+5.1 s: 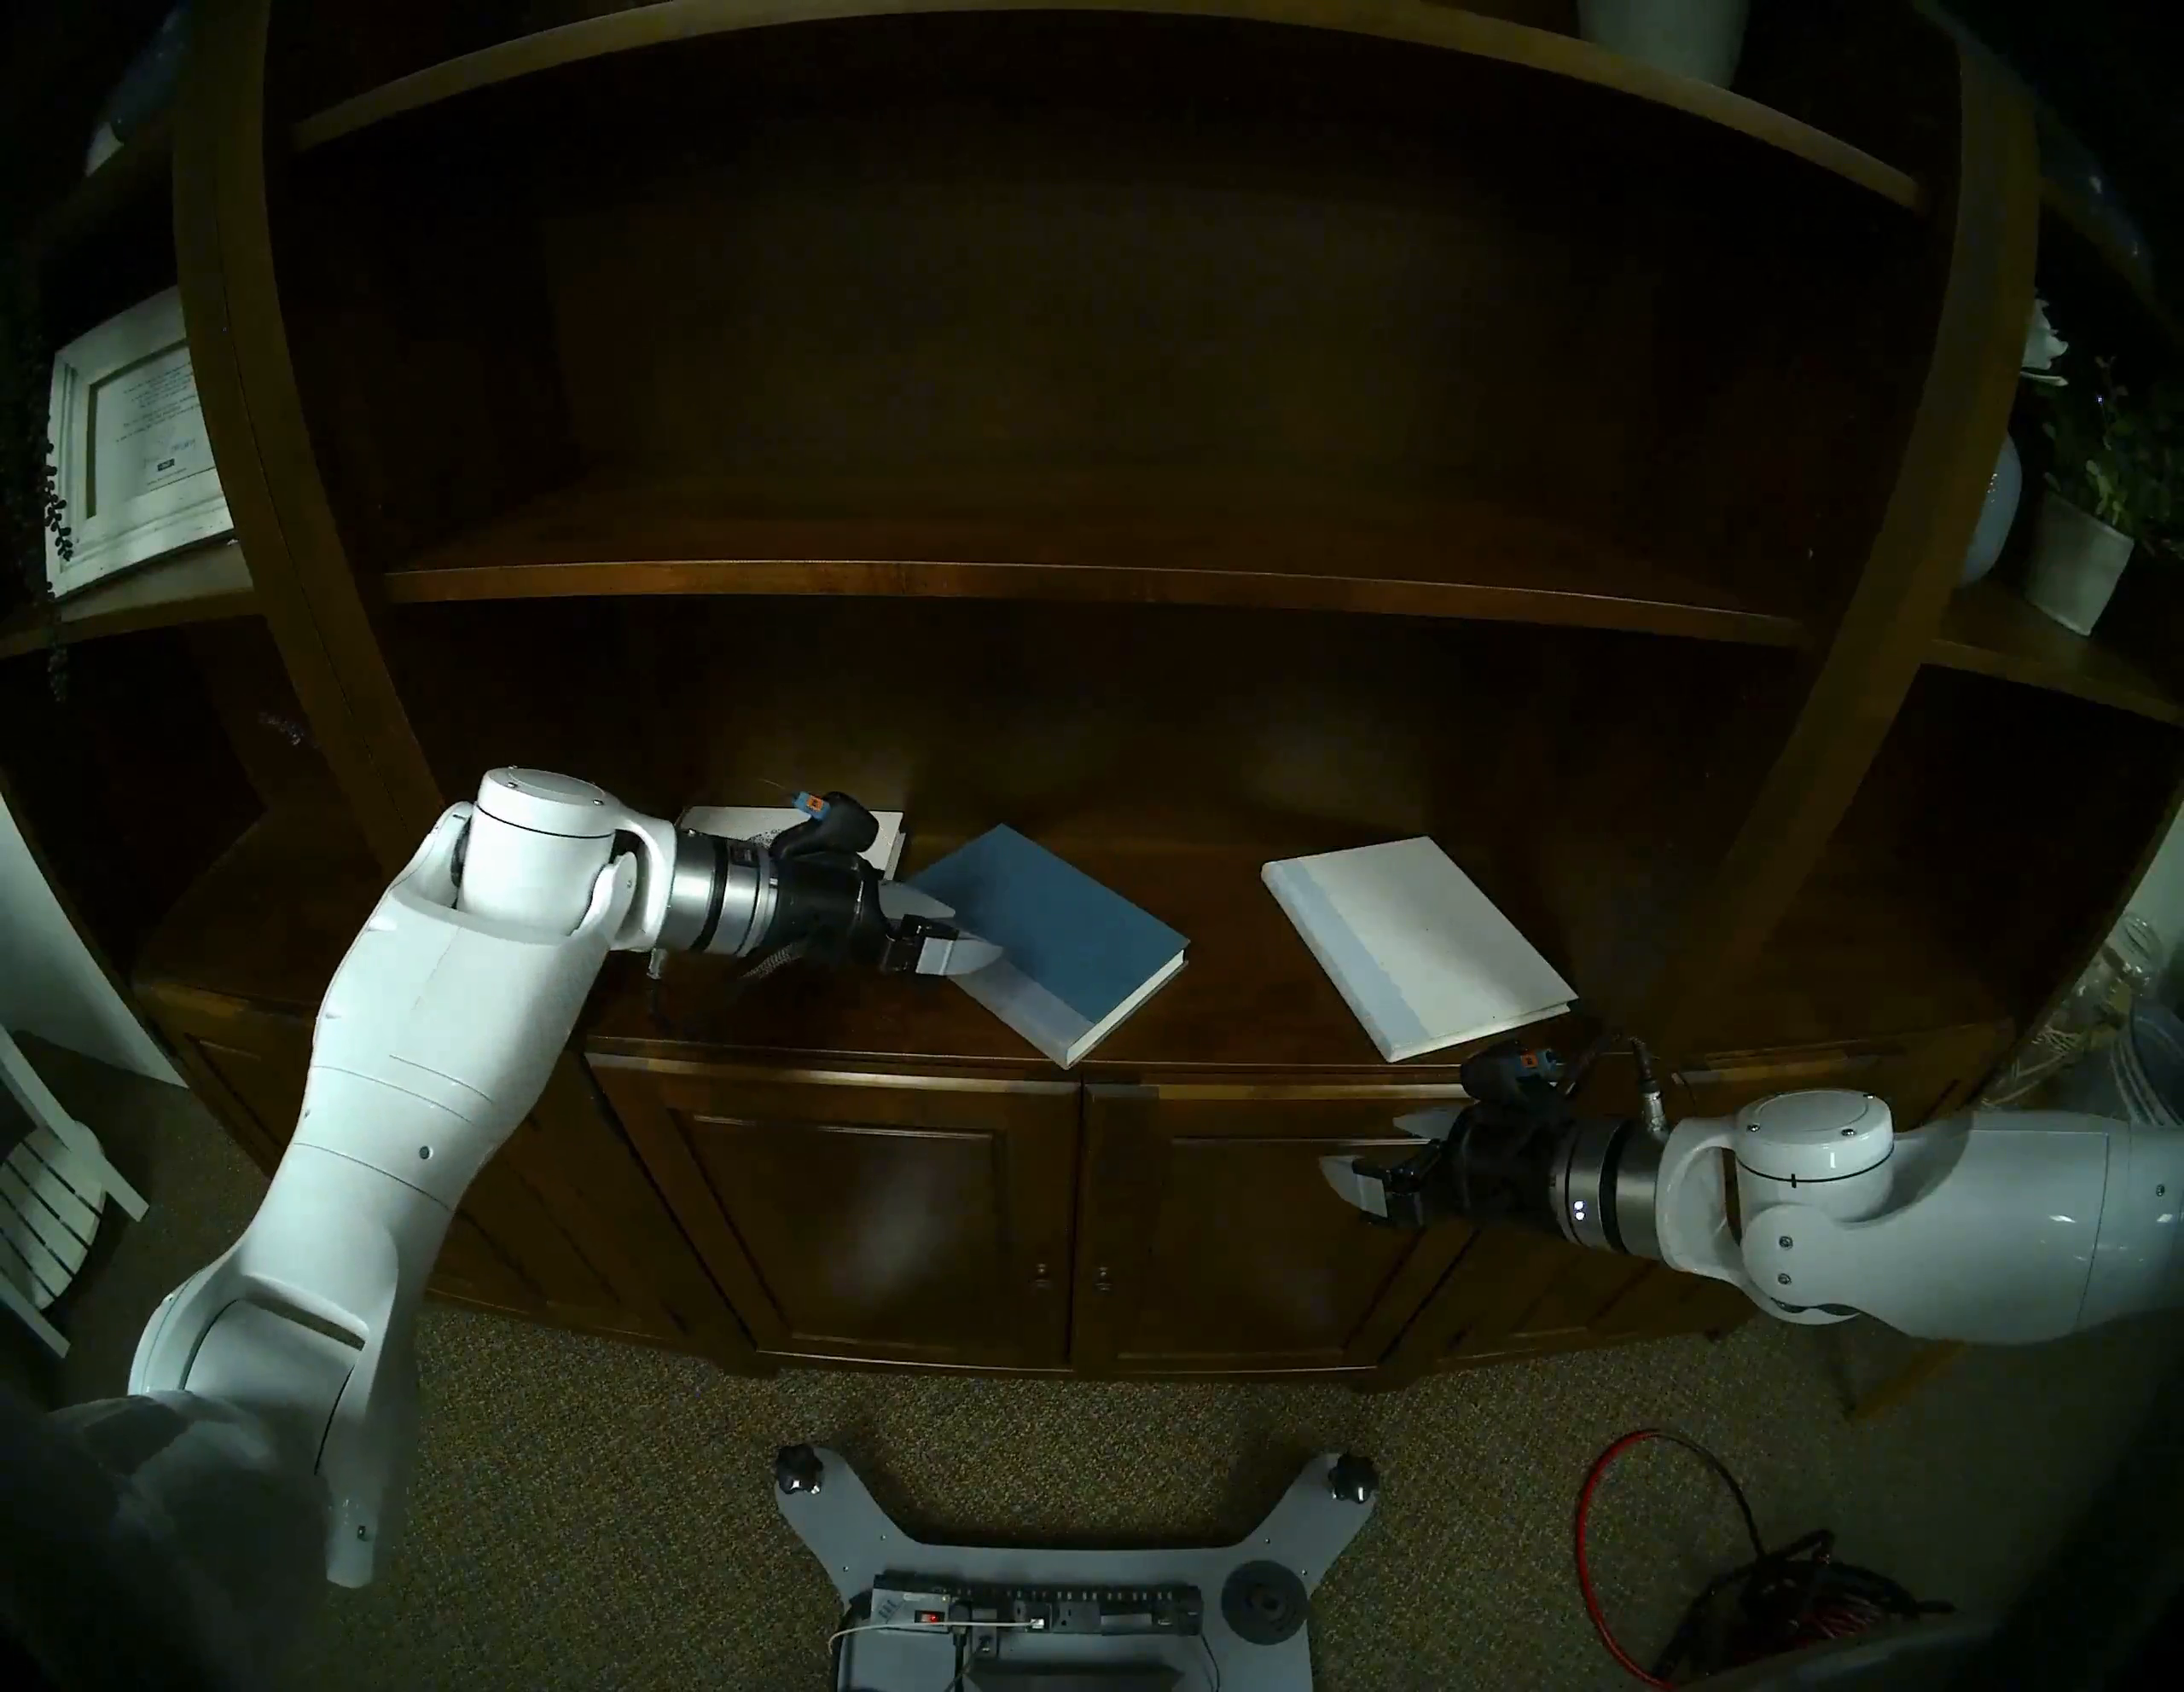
blue hardcover book: (1034, 942) (1034, 942) (1034, 942) (1034, 942) (1034, 942) (1034, 942) (1037, 935) (1051, 928) (1068, 914) (1082, 890) (1079, 887)
robot's left gripper: (911, 904)/(954, 942) (860, 892)/(902, 941) (870, 991)/(910, 1061) (899, 1037)/(952, 1100) (931, 986)/(987, 1044) (939, 987)/(994, 1043) (948, 988)/(1004, 1047) (977, 984)/(1043, 1036) (1024, 985)/(1102, 1024) (1068, 960)/(1152, 987) (1068, 939)/(1153, 950)

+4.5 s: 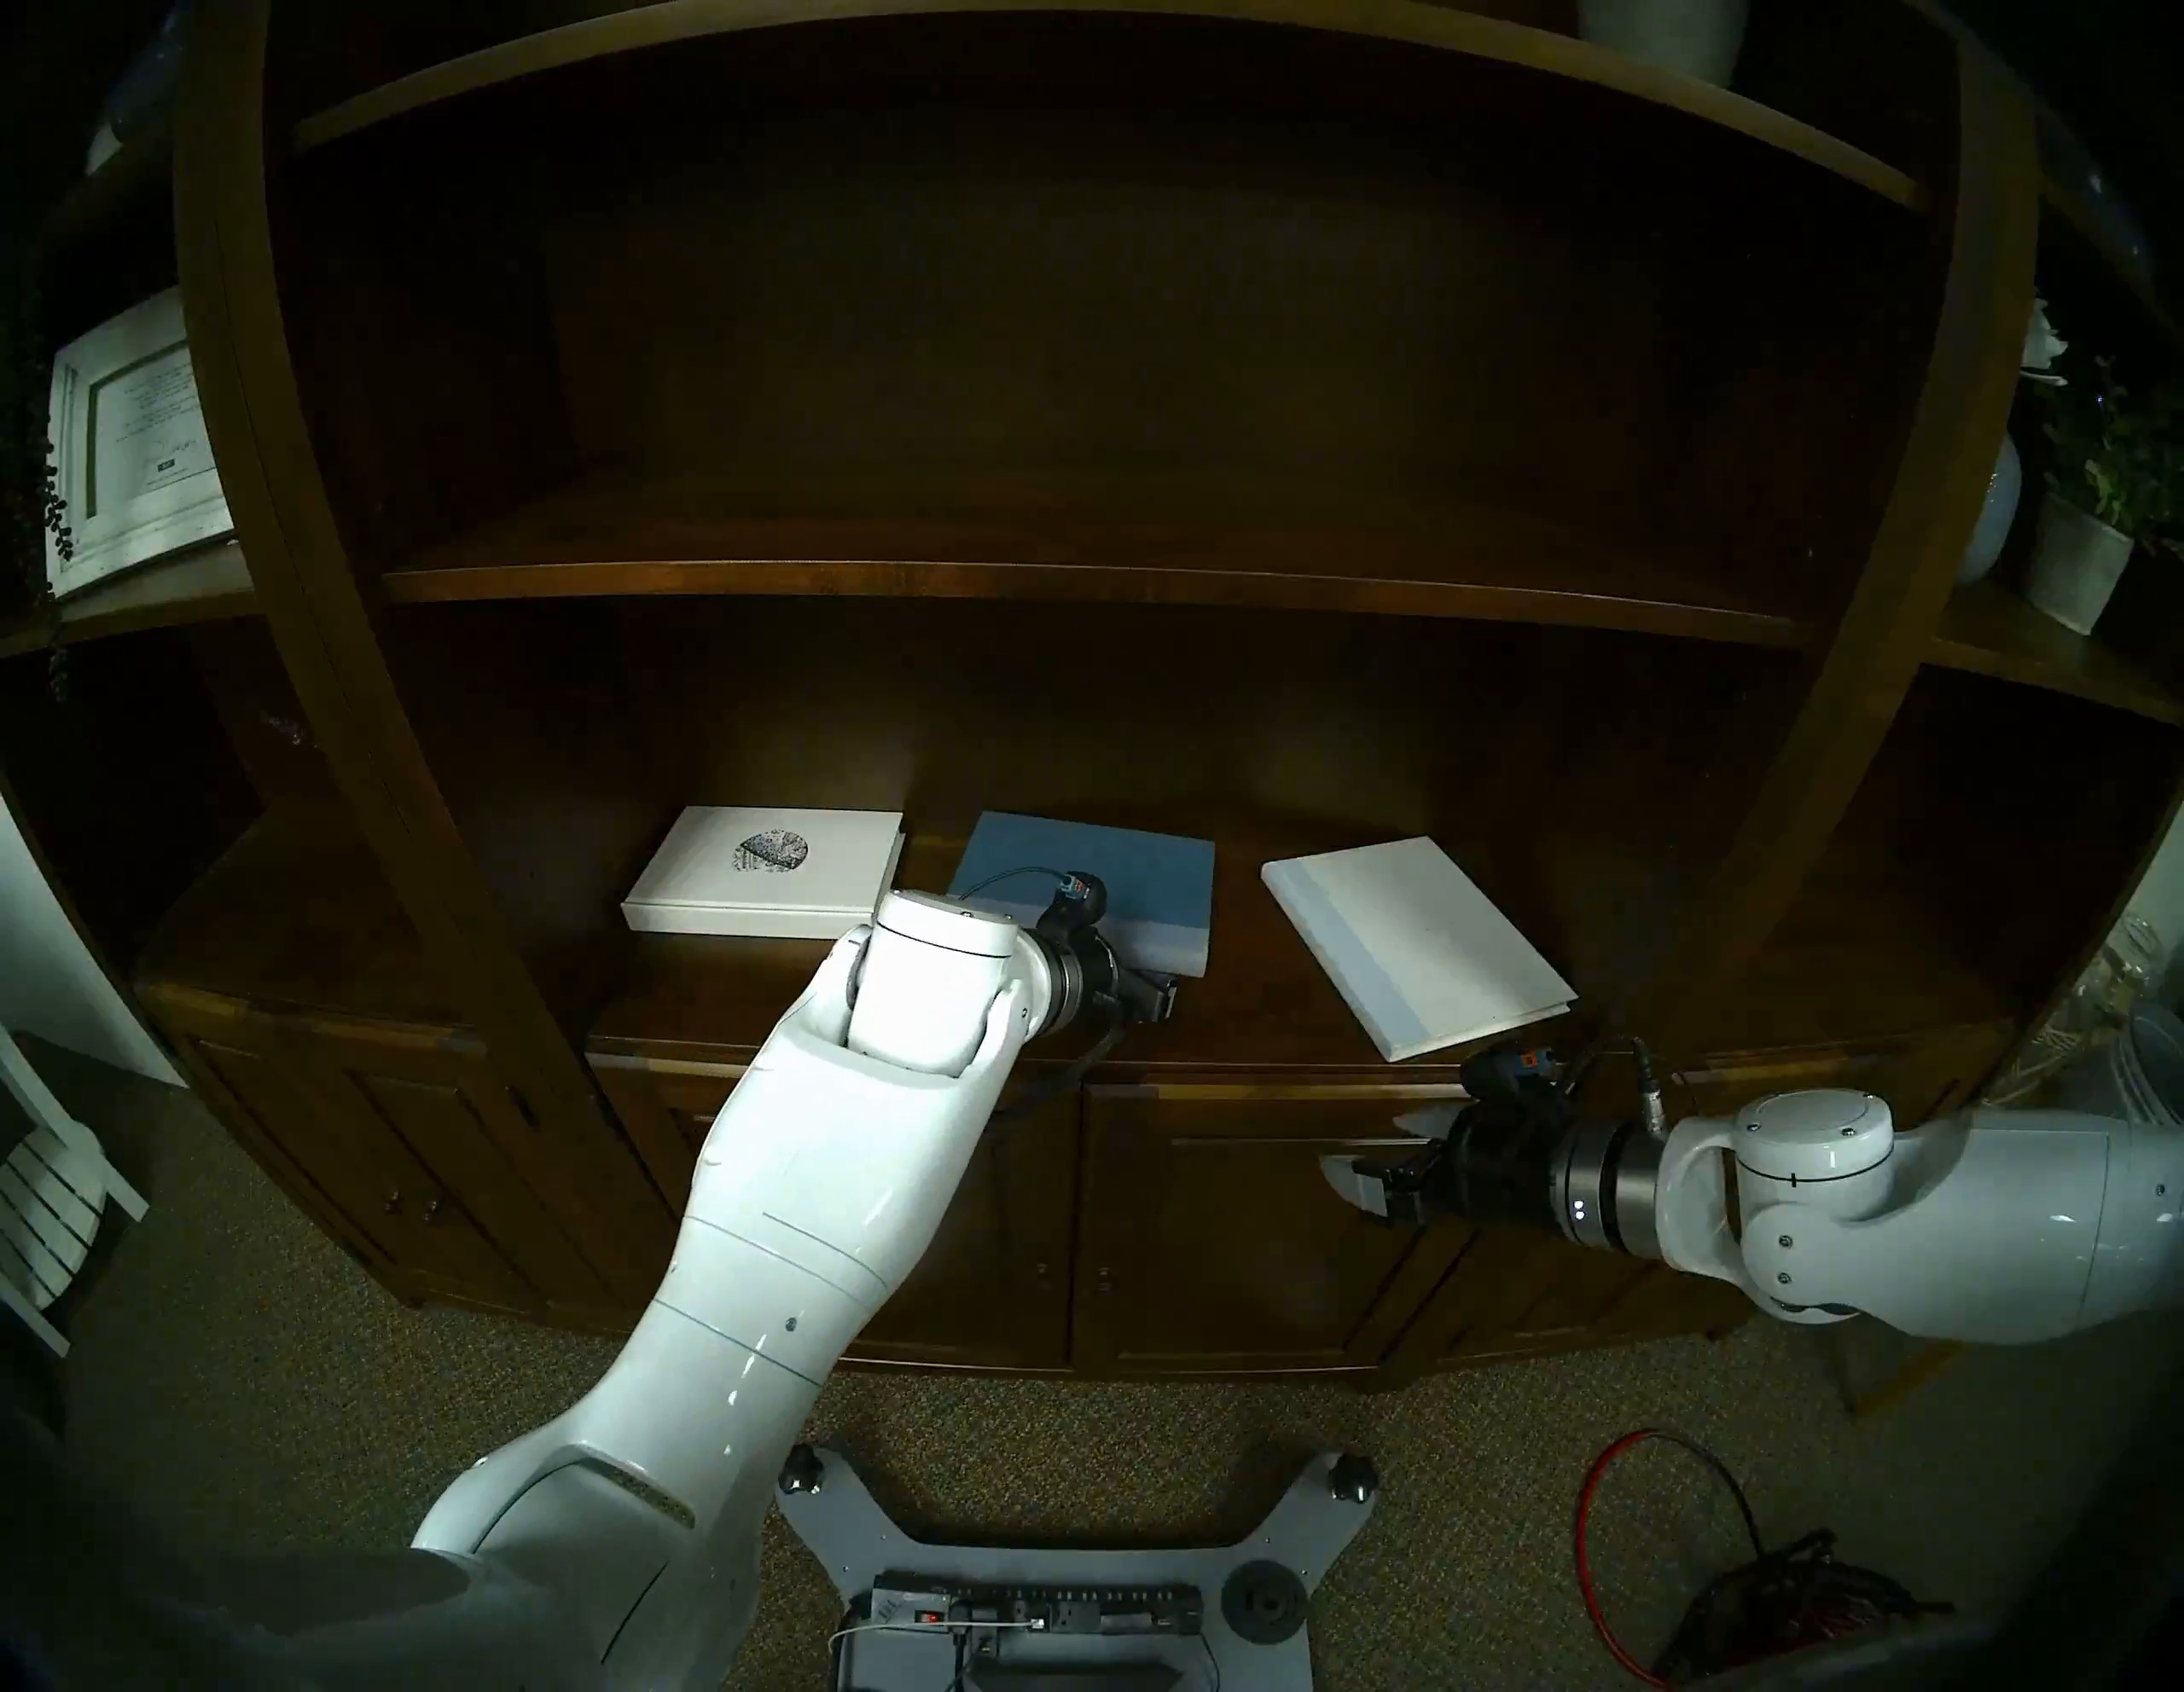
robot's left gripper: (1068, 960)/(1152, 987) (1068, 939)/(1153, 950) (1045, 948)/(1130, 958) (930, 921)/(1014, 930) (766, 918)/(851, 928) (648, 949)/(734, 963) (659, 964)/(735, 995) (708, 990)/(766, 1056) (699, 1040)/(732, 1140) (730, 1054)/(762, 1149) (724, 993)/(762, 1077)

